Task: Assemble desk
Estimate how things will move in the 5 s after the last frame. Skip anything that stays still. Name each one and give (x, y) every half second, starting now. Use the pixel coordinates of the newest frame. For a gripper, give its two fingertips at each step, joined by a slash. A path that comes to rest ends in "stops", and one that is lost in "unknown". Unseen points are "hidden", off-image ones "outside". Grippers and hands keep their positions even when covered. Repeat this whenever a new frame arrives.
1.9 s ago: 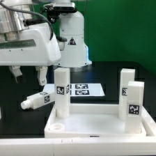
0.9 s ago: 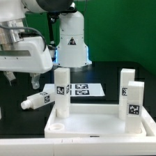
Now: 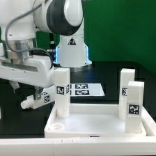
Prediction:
white desk leg: (41, 99) (40, 98) (38, 97) (31, 94) (33, 89) (35, 88) (47, 88) (50, 88) (48, 90) (44, 92) (39, 95)
white desk top with legs: (96, 121) (96, 121) (97, 121) (97, 121) (97, 121) (97, 121) (97, 121) (97, 122) (98, 122) stops
gripper: (17, 93)/(33, 97) (25, 98)/(41, 103) (28, 99)/(36, 101) (23, 95)/(32, 96) (25, 93)/(35, 93) (33, 90)/(41, 89) (57, 91)/(64, 89) (58, 91)/(62, 89) (56, 91)/(57, 88) (55, 92)/(51, 88) (52, 93)/(45, 89)

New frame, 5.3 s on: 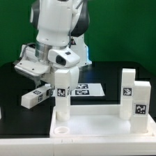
gripper: (46, 95)/(39, 91) (48, 96)/(34, 90) (41, 88)/(30, 79) (31, 88)/(28, 79) (23, 89)/(31, 80) (17, 86)/(35, 81) (15, 85)/(38, 84) (19, 89)/(38, 91) (24, 88)/(39, 93) (25, 86)/(40, 91) (19, 89)/(36, 92)

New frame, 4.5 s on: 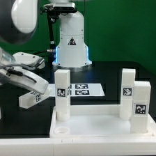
white desk leg: (35, 98) (35, 98) (35, 98) (35, 98) (35, 98) (32, 93) (29, 87) (26, 86) (23, 85) (37, 80) (56, 76)
gripper: (25, 86)/(40, 91) (19, 89)/(36, 92) (19, 89)/(35, 93) (20, 90)/(35, 94) (23, 94)/(38, 100) (27, 95)/(33, 98) (22, 84)/(30, 85) (19, 83)/(28, 84) (14, 80)/(24, 80) (38, 64)/(51, 64) (47, 68)/(60, 68)

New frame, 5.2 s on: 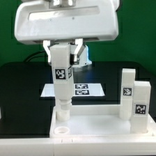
white desk leg: (62, 76) (64, 84) (63, 93) (62, 95) (61, 100) (62, 102) (63, 104) (63, 106) (63, 106) (62, 106) (62, 106)
gripper: (56, 65)/(70, 64) (58, 71)/(72, 71) (57, 81)/(72, 82) (56, 82)/(71, 83) (56, 88)/(70, 90) (58, 92)/(72, 93) (57, 96)/(71, 97) (45, 92)/(74, 94) (47, 88)/(78, 89) (49, 90)/(74, 92) (56, 90)/(66, 93)

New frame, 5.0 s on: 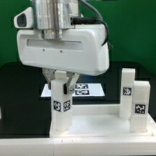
gripper: (56, 90)/(66, 93) (60, 90)/(61, 94) (55, 90)/(65, 96) (49, 92)/(74, 96) (42, 94)/(75, 94) (52, 94)/(65, 95) (53, 92)/(58, 95) (59, 92)/(57, 95) (56, 95)/(73, 100) (45, 96)/(73, 98) (48, 97)/(67, 99)

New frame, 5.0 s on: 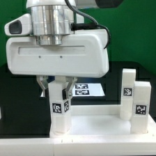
gripper: (48, 97)/(67, 99) (52, 95)/(60, 98) (59, 96)/(57, 100) (55, 96)/(65, 103) (51, 98)/(73, 103) (47, 101)/(74, 103) (54, 101)/(66, 103) (56, 99)/(60, 103) (60, 98)/(57, 104) (56, 98)/(73, 104) (46, 98)/(75, 100)

